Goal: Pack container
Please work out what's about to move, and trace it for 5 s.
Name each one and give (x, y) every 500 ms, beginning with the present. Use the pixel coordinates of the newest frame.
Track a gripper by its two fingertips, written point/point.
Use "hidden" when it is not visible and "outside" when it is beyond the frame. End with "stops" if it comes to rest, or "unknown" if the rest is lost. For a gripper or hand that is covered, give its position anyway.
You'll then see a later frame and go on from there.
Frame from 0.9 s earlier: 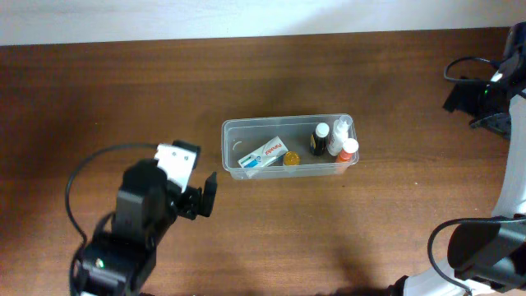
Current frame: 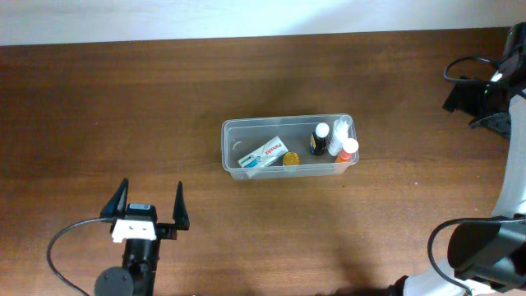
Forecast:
robot's left gripper: (129, 178)/(178, 182) (137, 177)/(186, 185) (148, 185)/(192, 193) stops
robot's right gripper: (452, 108)/(495, 129) (452, 108)/(495, 129) (452, 108)/(495, 130) (452, 108)/(495, 129) (452, 108)/(495, 129) (454, 108)/(497, 129) (466, 104)/(512, 127) (471, 102)/(521, 127) (410, 160)/(453, 173) (386, 166)/(422, 172) (383, 173)/(417, 178)

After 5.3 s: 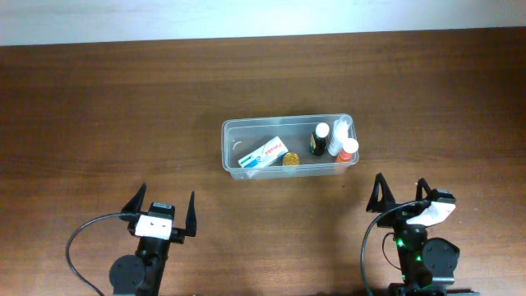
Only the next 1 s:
robot's right gripper: (380, 176)/(415, 181) (367, 180)/(407, 178) (367, 180)/(407, 178)

